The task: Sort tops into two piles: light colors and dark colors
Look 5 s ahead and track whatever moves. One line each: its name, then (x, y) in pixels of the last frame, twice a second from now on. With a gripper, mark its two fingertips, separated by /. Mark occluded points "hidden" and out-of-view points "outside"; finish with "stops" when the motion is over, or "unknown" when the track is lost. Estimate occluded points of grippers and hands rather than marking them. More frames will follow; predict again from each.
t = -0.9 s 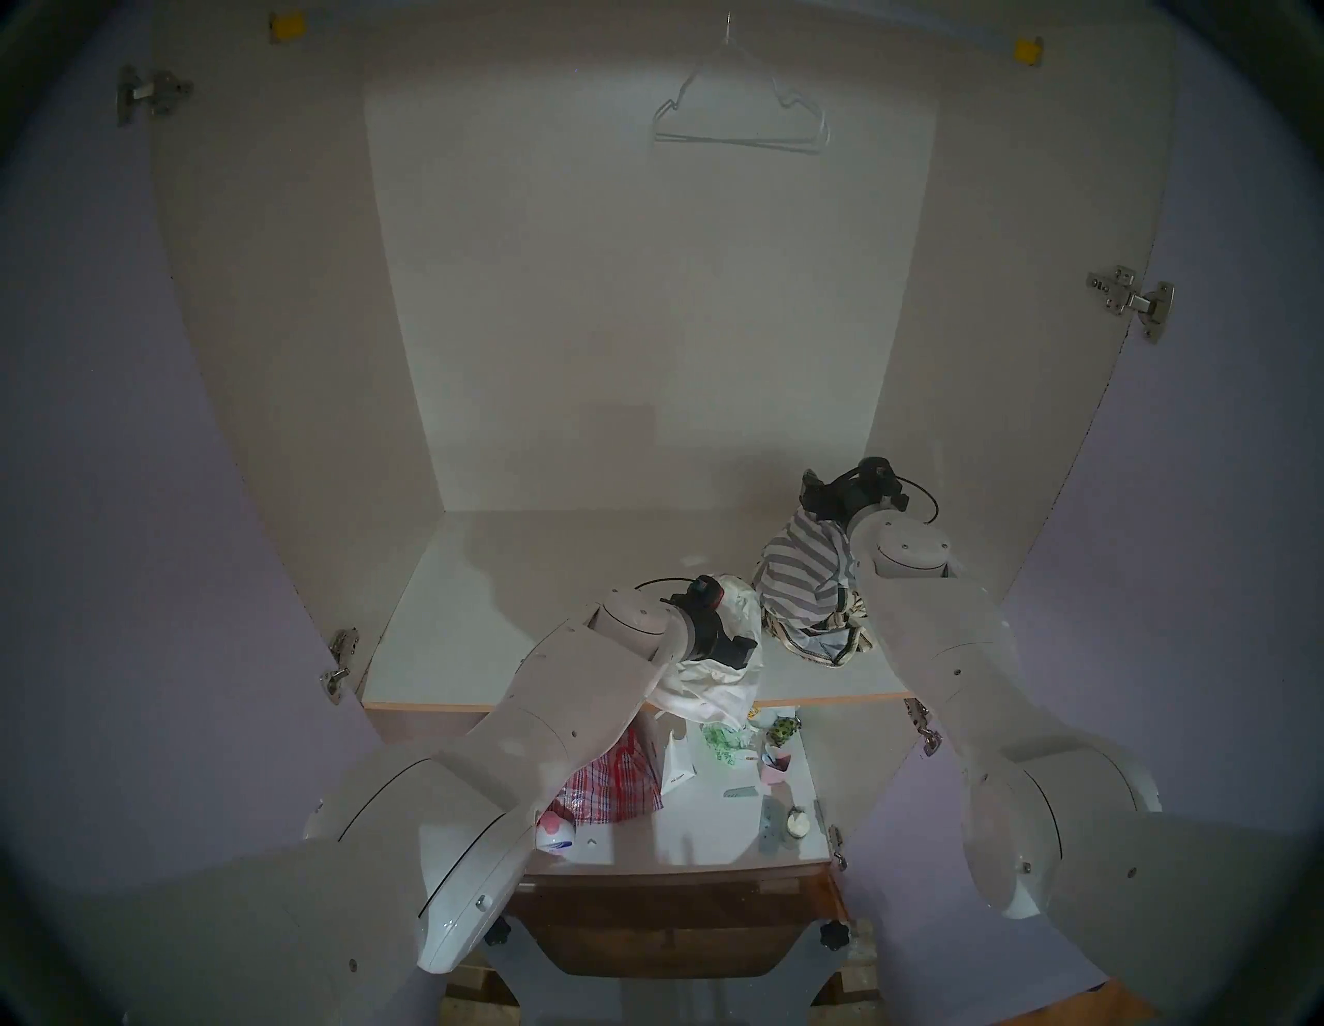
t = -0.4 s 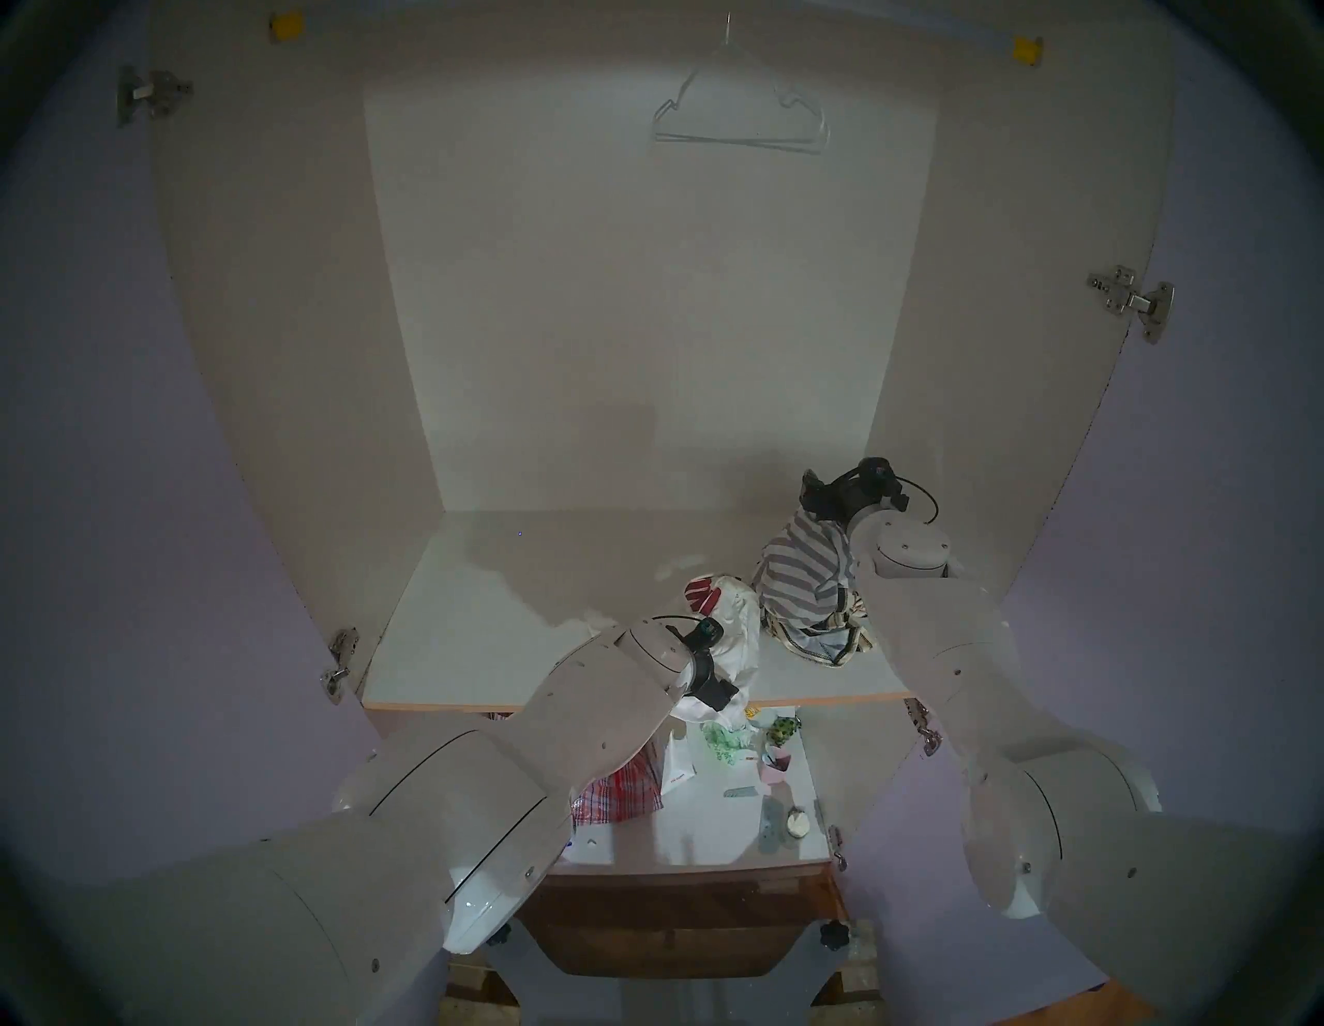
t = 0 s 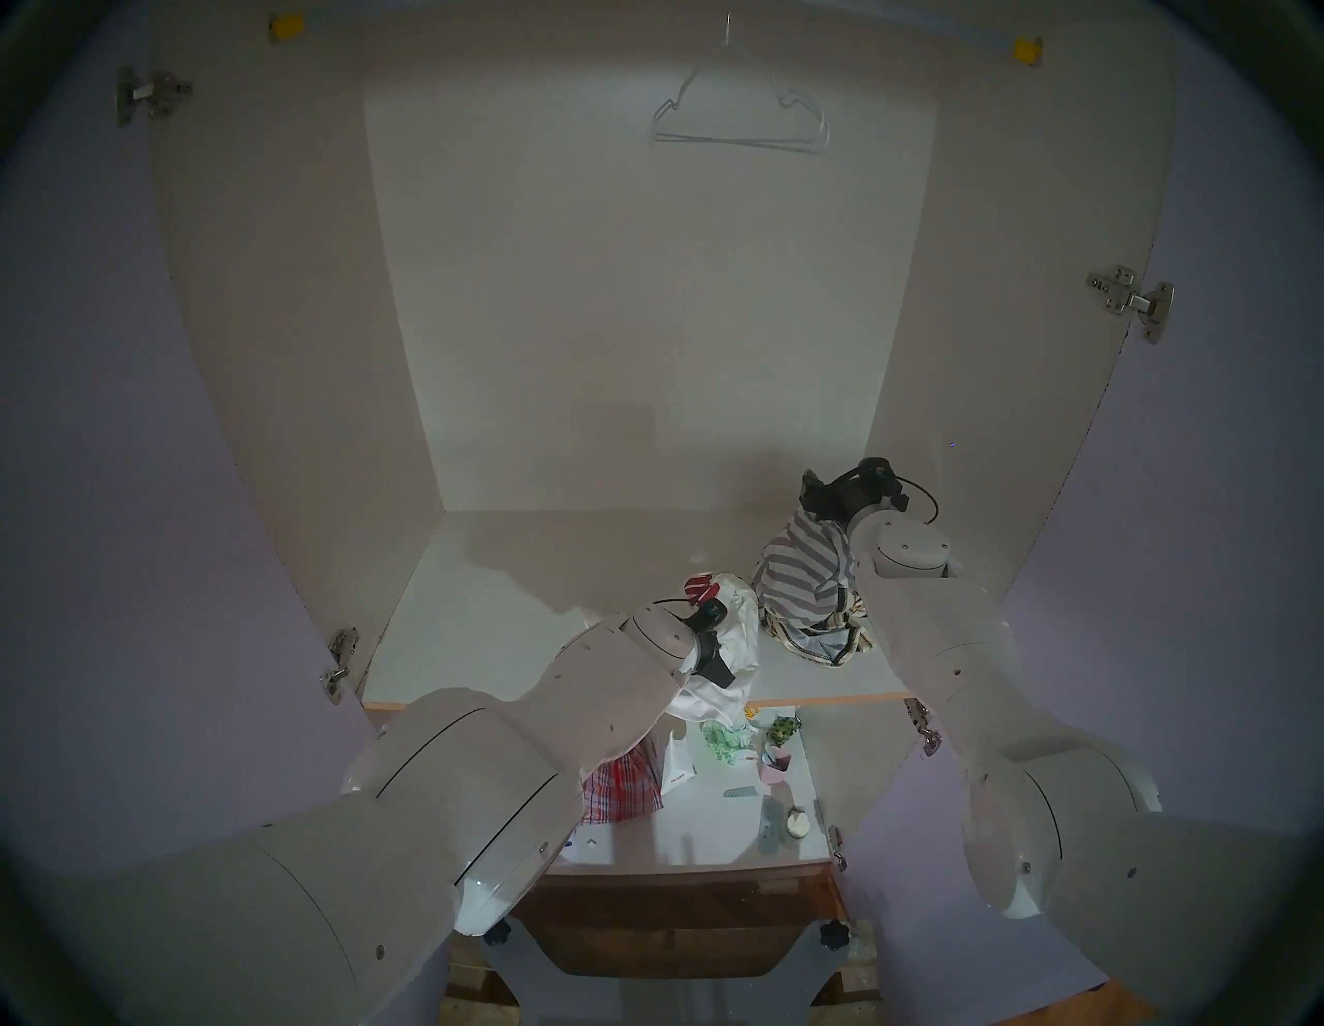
white top with red print: (708, 647) (660, 633) (634, 632) (608, 631) (587, 631) (585, 633) (583, 635) (583, 633) (579, 629) (539, 622) (498, 616)
robot's left gripper: (714, 644)/(715, 646) (515, 517)/(517, 517) (467, 488)/(469, 488) (556, 530)/(593, 558) (618, 563)/(650, 593) (615, 622)/(631, 664) (642, 618)/(657, 663) (626, 617)/(640, 662) (614, 629)/(615, 631) (474, 550)/(475, 551) (456, 532)/(492, 563)

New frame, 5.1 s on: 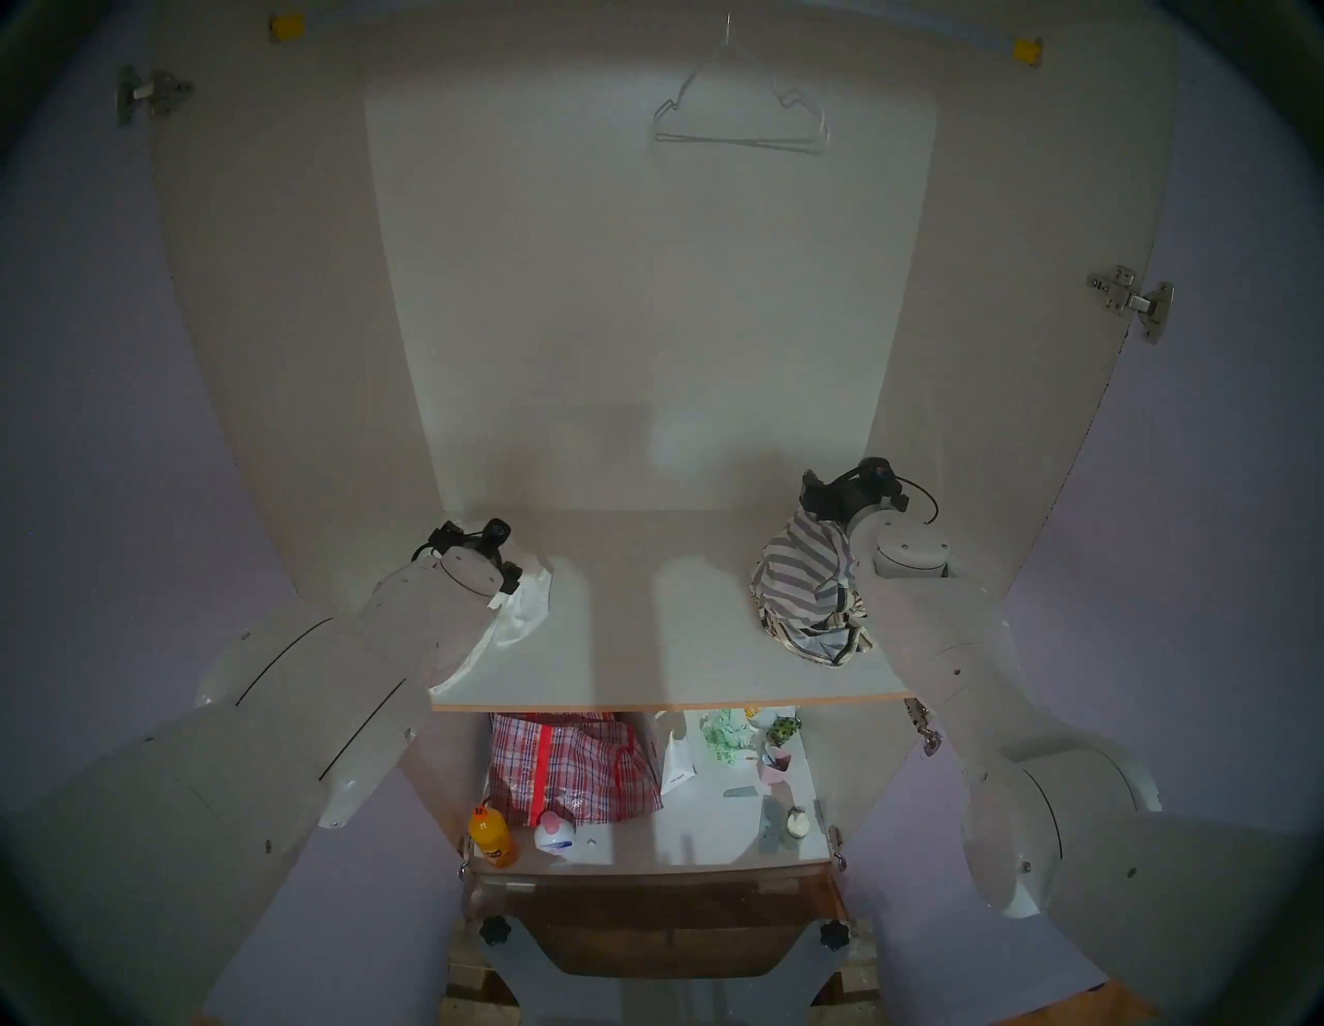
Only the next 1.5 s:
robot's left gripper: (465, 532)/(504, 558) (495, 525)/(514, 567) (550, 525)/(566, 566) (548, 468)/(584, 497)

